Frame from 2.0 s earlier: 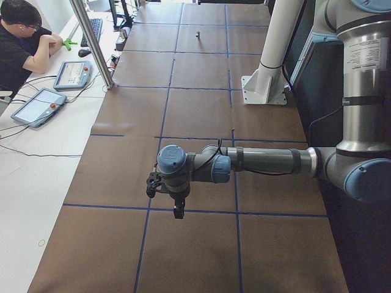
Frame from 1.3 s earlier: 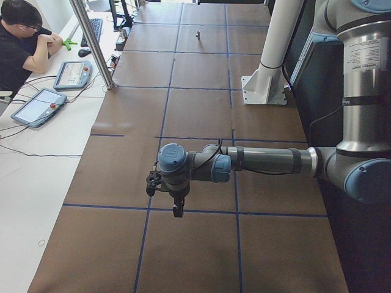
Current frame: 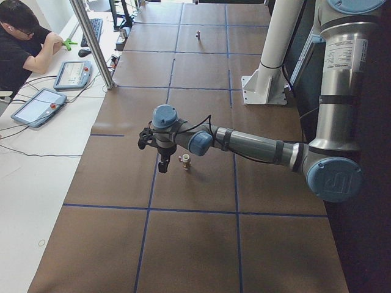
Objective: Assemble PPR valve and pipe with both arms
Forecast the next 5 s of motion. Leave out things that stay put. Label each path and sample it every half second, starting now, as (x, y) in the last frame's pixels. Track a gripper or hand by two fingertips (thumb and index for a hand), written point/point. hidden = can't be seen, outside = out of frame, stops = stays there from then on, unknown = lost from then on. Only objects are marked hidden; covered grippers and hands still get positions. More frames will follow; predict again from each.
white and brass PPR valve: (186, 161) (186, 161) (186, 161) (185, 160) (185, 158) (182, 138) (179, 108) (184, 95) (189, 82) (192, 79) (194, 81)
hand on the left: (57, 38)/(62, 41) (54, 46)/(58, 45) (51, 51)/(56, 49) stops
hand on the right: (54, 46)/(51, 52) (45, 53)/(41, 57) stops
robot's left gripper: (165, 172)/(171, 155) (177, 162)/(180, 146) (183, 166)/(186, 151) (186, 168)/(189, 155) (187, 163)/(188, 156) (182, 144)/(184, 137) (179, 113)/(181, 106) (186, 90)/(188, 85) (190, 82)/(191, 77) (196, 83)/(197, 79) (196, 85)/(198, 80)

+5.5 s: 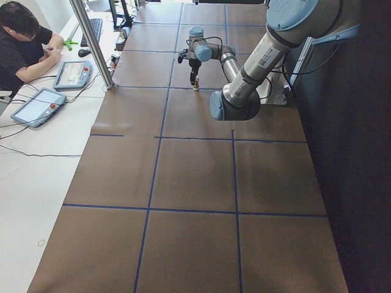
robot's left gripper: (193, 84)/(196, 76) (185, 82)/(188, 72) (168, 111)/(175, 100) (150, 151)/(160, 137) (165, 192)/(172, 172) (181, 208)/(186, 186) stops
robot's right gripper: (198, 5)/(196, 0) (198, 5)/(196, 0) (196, 5)/(195, 0) (195, 5)/(193, 0) (193, 5)/(191, 0) (193, 10)/(192, 6) (195, 21)/(193, 16) (198, 29)/(195, 24) (200, 34)/(197, 28) (201, 36)/(198, 32) (201, 35)/(199, 33)

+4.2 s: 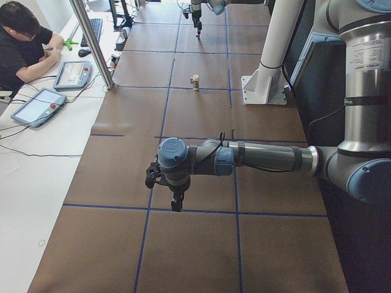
small metal pipe fitting: (198, 35) (198, 35) (198, 36) (193, 38) (187, 40) (183, 44) (186, 52) (189, 61) (192, 70) (195, 73) (195, 74)
hand on the right: (45, 56)/(40, 60) (45, 56)/(40, 60) (45, 56)/(40, 60) (44, 56)/(40, 60) (43, 56)/(39, 60) (42, 55)/(37, 59) (38, 52)/(33, 56) (35, 50)/(30, 54) stops
robot's right gripper: (201, 35)/(197, 29) (200, 36)/(199, 33) (201, 35)/(199, 33) (199, 34)/(197, 32) (189, 35)/(187, 33) (184, 44)/(182, 42) (187, 51)/(184, 49) (192, 61)/(189, 59) (196, 72)/(193, 69) stops

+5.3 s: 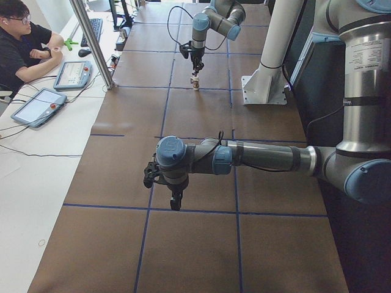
robot's left gripper: (179, 206)/(183, 184) (179, 206)/(183, 185) (179, 206)/(183, 185) (179, 207)/(183, 185) (179, 206)/(183, 184) (178, 206)/(182, 184) (178, 206)/(182, 185) (180, 210)/(184, 188) stops
robot's right gripper: (198, 73)/(196, 70) (198, 74)/(196, 71) (200, 75)/(198, 72) (200, 75)/(198, 73) (200, 76)/(197, 72) (202, 77)/(196, 68) (190, 66)/(185, 58) (173, 42)/(168, 35) (173, 18)/(168, 13) (189, 3)/outside (197, 3)/outside

